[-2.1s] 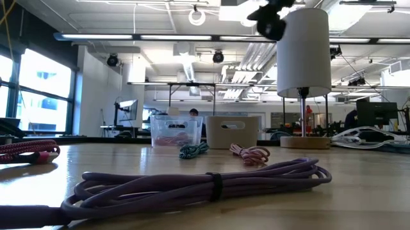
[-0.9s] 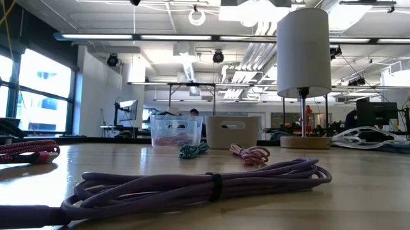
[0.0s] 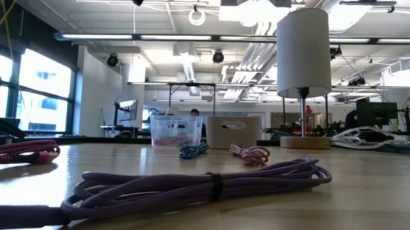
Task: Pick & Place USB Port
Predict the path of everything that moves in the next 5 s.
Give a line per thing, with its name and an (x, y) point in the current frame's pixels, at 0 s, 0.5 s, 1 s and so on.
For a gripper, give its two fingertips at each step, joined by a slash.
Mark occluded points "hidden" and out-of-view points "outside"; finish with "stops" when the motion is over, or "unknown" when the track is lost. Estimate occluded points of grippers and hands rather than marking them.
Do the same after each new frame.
light green coiled cable: hidden hidden hidden (370, 104) hidden hidden hidden hidden hidden hidden (201, 1)
robot's left gripper: outside outside (161, 4)/outside outside outside outside outside outside outside outside outside
robot's right gripper: outside outside outside (360, 91)/(360, 91) outside outside outside outside outside outside outside

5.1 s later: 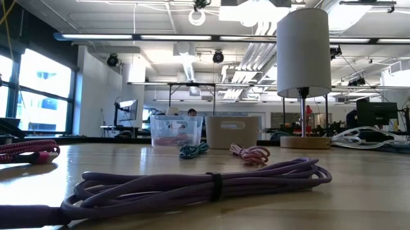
light green coiled cable: (201, 1) (158, 23) (160, 62) (165, 92) (170, 106) (171, 116) (172, 126) (174, 133) stops
robot's left gripper: outside (167, 20)/(166, 21) (166, 65)/(165, 66) (165, 95)/(164, 95) (168, 111)/(167, 111) (174, 110)/(171, 110) (175, 111)/(172, 112) (175, 109)/(165, 112) (141, 108)/(130, 106) (96, 73)/(83, 54) (27, 62)/outside

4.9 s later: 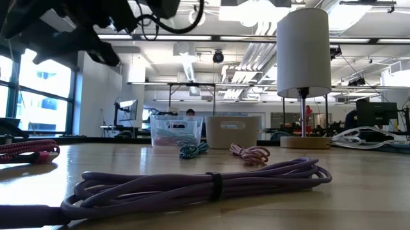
red braided cable: (23, 152) (23, 152) (23, 152) (23, 152) (23, 152) (23, 152) (23, 152) (27, 153) (31, 153) (82, 93) hidden
robot's left gripper: (35, 60)/(7, 36) (21, 52)/outside (18, 41)/(34, 30) (41, 38)/(61, 24) (22, 59)/(36, 51) outside outside outside outside (78, 120)/(79, 119) outside

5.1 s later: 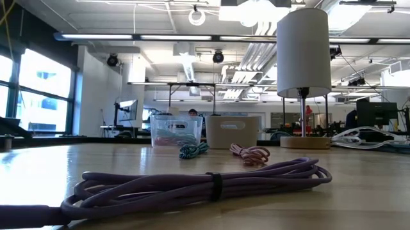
red braided cable: hidden hidden hidden hidden hidden hidden hidden (226, 48) (229, 84) (234, 99) hidden
robot's left gripper: outside outside outside outside outside outside outside outside (129, 5)/outside (126, 9)/(120, 1) (126, 10)/(119, 2)
robot's right gripper: outside outside outside outside outside outside (226, 6)/(226, 6) (225, 58)/(225, 59) (229, 93)/(230, 94) (233, 108)/(239, 109) (206, 83)/(215, 88)

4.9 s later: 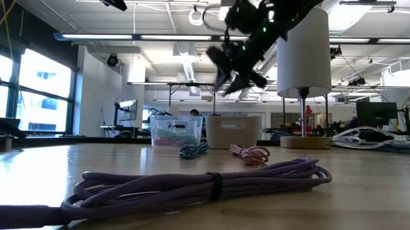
robot's left gripper: (126, 10)/(120, 2) (112, 8)/outside (121, 24)/(119, 14) (154, 53)/(158, 46) (169, 86)/(177, 81) (184, 114)/(194, 110) (192, 134)/(204, 131) (189, 142)/(202, 139) (189, 144)/(201, 141) (189, 144)/(201, 141) (191, 158)/(204, 156)
robot's right gripper: (218, 100)/(228, 103) outside outside outside outside outside outside outside outside stops

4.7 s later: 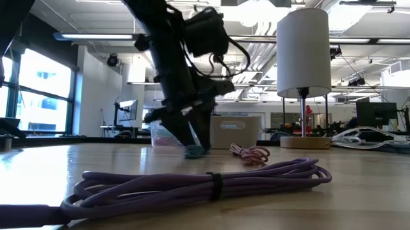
dark teal braided cable: (195, 151) (195, 150) (195, 122) (194, 52) (193, 11) hidden hidden hidden hidden hidden hidden
robot's left gripper: (191, 151)/(203, 149) (191, 159)/(199, 158) (189, 152)/(190, 152) (201, 68)/(202, 67) outside outside outside outside outside outside outside

